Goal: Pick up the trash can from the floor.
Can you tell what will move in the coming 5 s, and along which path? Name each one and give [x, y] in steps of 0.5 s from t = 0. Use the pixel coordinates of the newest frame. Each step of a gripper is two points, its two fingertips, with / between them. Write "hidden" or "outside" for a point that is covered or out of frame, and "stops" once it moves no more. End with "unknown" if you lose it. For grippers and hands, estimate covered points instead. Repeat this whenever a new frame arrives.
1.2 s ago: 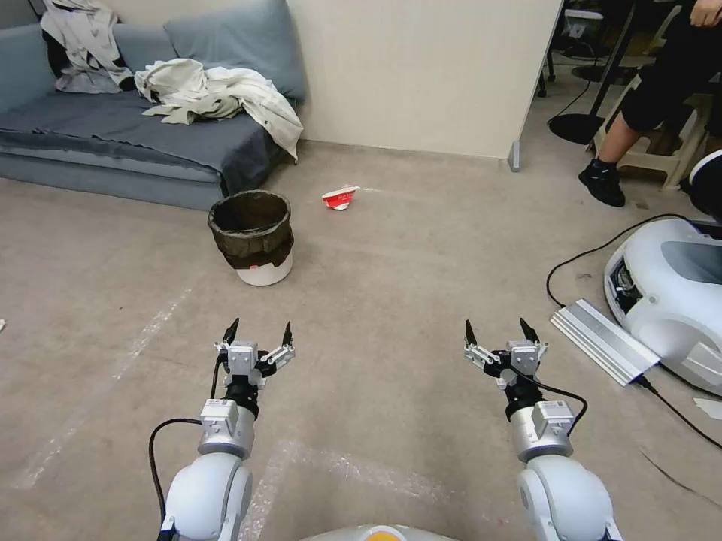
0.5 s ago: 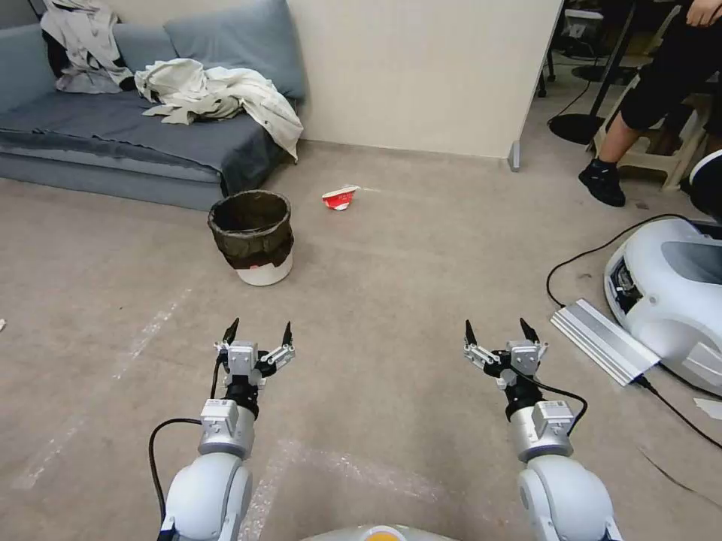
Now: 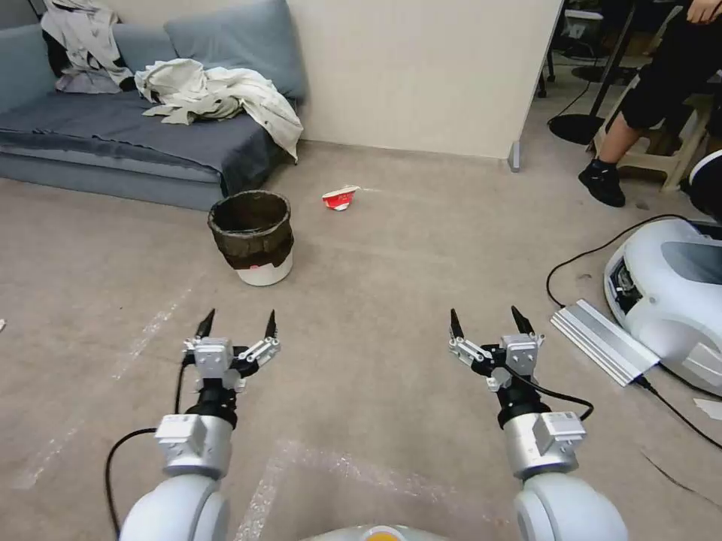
trash can with black liner: [252, 237] [252, 237] [252, 237] [265, 235] [301, 232] [303, 244] [306, 256] [307, 271] [302, 295] [297, 325] [295, 351]
left gripper: [214, 309]/[273, 310] [197, 312]/[260, 312] [183, 315]/[249, 314] [182, 316]/[249, 314] [181, 316]/[249, 314] [179, 315]/[247, 313] [177, 314]/[244, 312] [174, 314]/[242, 311] [171, 316]/[240, 312] stops
right gripper: [452, 309]/[512, 305] [461, 310]/[522, 308] [467, 311]/[528, 310] [463, 311]/[523, 310] [465, 310]/[524, 310] [463, 310]/[523, 310] [461, 311]/[521, 310] [460, 311]/[519, 310] [457, 312]/[516, 311] stops

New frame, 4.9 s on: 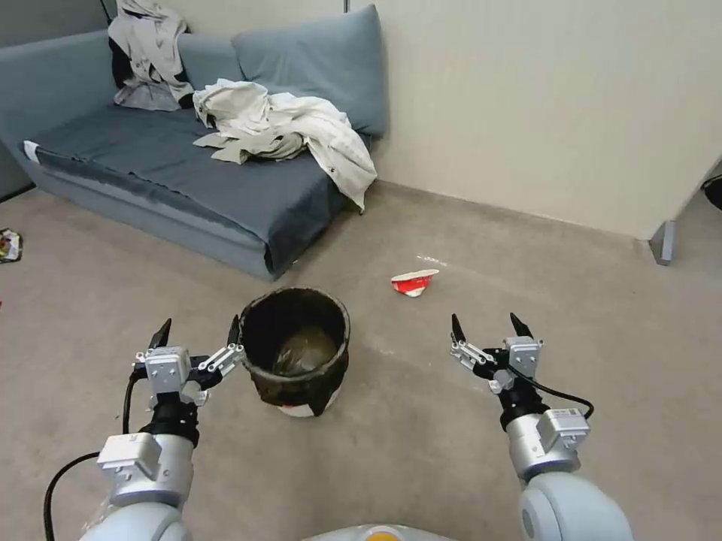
left gripper: [170, 318]/[237, 314] [177, 322]/[240, 326] [183, 327]/[244, 338] [200, 334]/[253, 344] [209, 344]/[259, 350] [205, 346]/[256, 349] [208, 349]/[257, 352] [218, 352]/[253, 354] [229, 355]/[249, 356] [239, 355]/[247, 356] [243, 343]/[250, 344]
right gripper: [453, 313]/[511, 312] [453, 320]/[510, 318] [452, 326]/[509, 323] [452, 326]/[508, 324] stops

